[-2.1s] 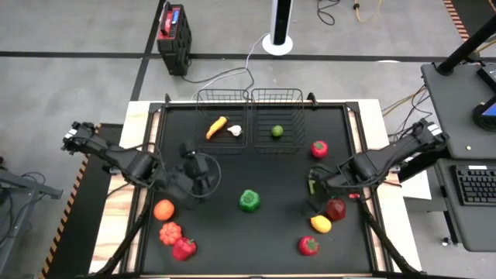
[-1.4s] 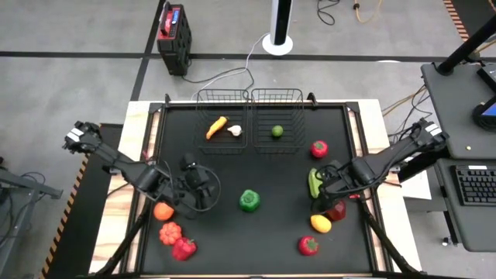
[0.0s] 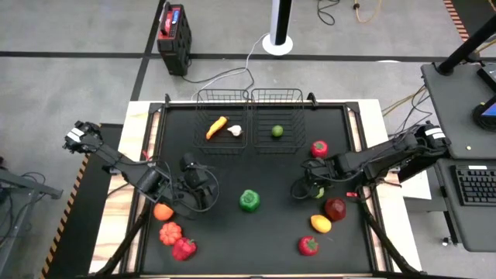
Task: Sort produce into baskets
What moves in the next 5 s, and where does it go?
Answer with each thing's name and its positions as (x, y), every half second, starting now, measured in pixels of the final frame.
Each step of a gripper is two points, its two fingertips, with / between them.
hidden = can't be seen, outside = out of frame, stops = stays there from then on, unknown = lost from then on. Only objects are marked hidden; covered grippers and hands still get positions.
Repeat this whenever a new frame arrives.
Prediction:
light green cucumber: (315, 183) (315, 183) (291, 177) (265, 181) (253, 184) (253, 185) (253, 186) (240, 166) (220, 132) (216, 124) (215, 126)
left gripper: (196, 177)/(201, 196) (196, 177)/(201, 196) (229, 182)/(231, 198) (235, 179)/(235, 194) (240, 170)/(243, 190) (250, 173)/(252, 192) (254, 175)/(256, 188) (242, 157)/(244, 167) (220, 126)/(225, 135) (215, 120)/(220, 130) (213, 122)/(219, 131)
right gripper: (311, 177)/(320, 189) (312, 179)/(319, 187) (290, 173)/(292, 184) (268, 176)/(267, 193) (260, 177)/(261, 193) (259, 177)/(261, 193) (259, 175)/(262, 194) (262, 170)/(265, 192) (268, 165)/(270, 187) stops

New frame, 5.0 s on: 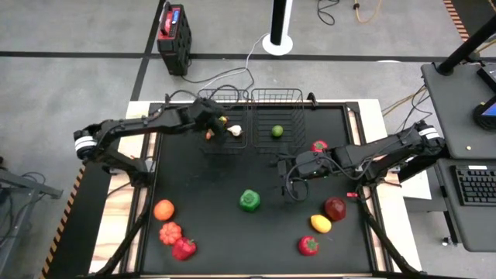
left gripper: (213, 122)/(219, 131) (212, 125)/(220, 133) (209, 124)/(225, 136) (207, 136)/(220, 150) (204, 147)/(216, 163) (202, 169)/(209, 187) (204, 187)/(206, 207) (204, 192)/(207, 211) stops
right gripper: (268, 164)/(270, 186) (269, 165)/(271, 187) (269, 165)/(271, 187) (274, 166)/(276, 187) (279, 166)/(281, 187) (289, 167)/(292, 187) (303, 167)/(307, 186) (308, 161)/(314, 180) (310, 149)/(318, 168) (312, 143)/(321, 160) (313, 143)/(323, 159)

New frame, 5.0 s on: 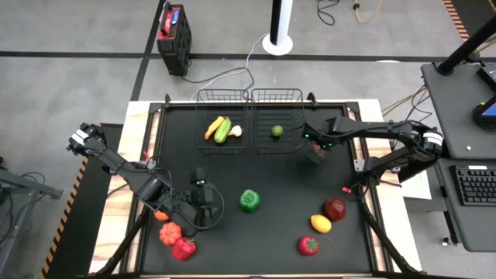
small red apple: (319, 149) (319, 149) (318, 144) (313, 121) (299, 115) (285, 109) (277, 107) (277, 111) (276, 112) (275, 115) (272, 119)
left gripper: (205, 193)/(208, 212) (205, 193)/(208, 212) (205, 192)/(209, 212) (207, 188)/(212, 208) (209, 185)/(214, 203) (211, 182)/(215, 199) stops
right gripper: (313, 143)/(323, 159) (314, 143)/(322, 156) (313, 138)/(322, 150) (308, 116)/(317, 128) (294, 110)/(303, 122) (280, 104)/(289, 115) (272, 102)/(281, 114) (272, 106)/(281, 117) (271, 106)/(282, 119) (269, 104)/(283, 120) (271, 115)/(282, 132)

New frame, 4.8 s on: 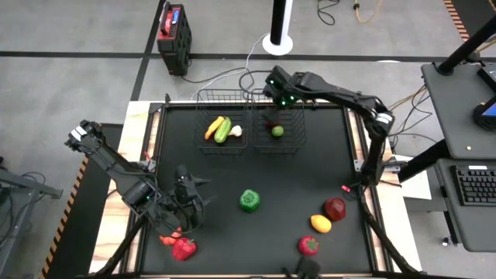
green bell pepper: (249, 201) (249, 201) (249, 201) (249, 201) (249, 201) (249, 201) (249, 201) (249, 201) (248, 198) (248, 196) (245, 180)
left gripper: (212, 181)/(217, 197) (212, 181)/(216, 197) (212, 177)/(219, 192) (219, 188)/(224, 203) (228, 201)/(235, 219) (237, 198)/(246, 215) (242, 194)/(250, 211) (245, 191)/(253, 209) (244, 191)/(251, 206) (245, 190)/(250, 204) (243, 174)/(247, 187)
right gripper: (268, 104)/(282, 119) (275, 133)/(281, 152) (281, 159)/(284, 181) (293, 191)/(295, 211) (295, 189)/(298, 208) (288, 188)/(292, 208) stops

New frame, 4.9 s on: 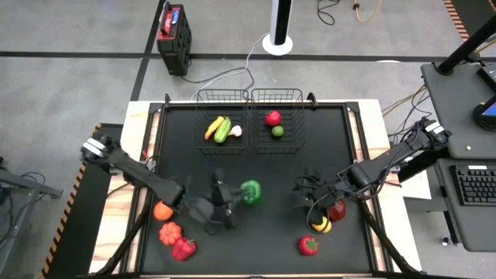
green bell pepper: (250, 192) (229, 130) (230, 122) (231, 113) (232, 105) (232, 107) (232, 110) stops
left gripper: (247, 187)/(250, 200) (225, 123)/(233, 136) (226, 115)/(234, 129) (227, 108)/(235, 121) (228, 100)/(236, 113) (226, 101)/(237, 115) (225, 102)/(239, 117) (213, 135)/(226, 151) (212, 174)/(220, 192) (223, 190)/(224, 208) (228, 189)/(228, 207)
right gripper: (287, 190)/(291, 208) (288, 190)/(291, 208) (289, 188)/(292, 207) (290, 187)/(293, 206) (291, 185)/(294, 205) (290, 185)/(293, 205) (290, 185)/(293, 205) (288, 187)/(291, 206) (291, 198)/(296, 217) (306, 212)/(315, 230) (315, 217)/(325, 234)

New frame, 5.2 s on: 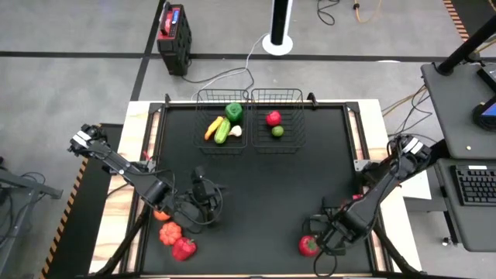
yellow mango: hidden hidden hidden hidden (286, 189) (275, 145) (282, 127) (285, 118) (283, 116) (279, 122) (276, 130)
left gripper: (229, 188)/(229, 205) (229, 187)/(229, 205) (229, 184)/(229, 202) (229, 184)/(230, 200) (230, 186)/(233, 194) (222, 191)/(224, 200) (222, 188)/(225, 196) stops
right gripper: (315, 217)/(325, 233) (317, 218)/(325, 231) (317, 219)/(324, 229) (314, 212)/(320, 223) (283, 183)/(286, 195) (274, 139)/(277, 151) (279, 122)/(284, 133) (282, 112)/(288, 124) (280, 111)/(286, 122) (276, 117)/(282, 128) (272, 123)/(280, 135)

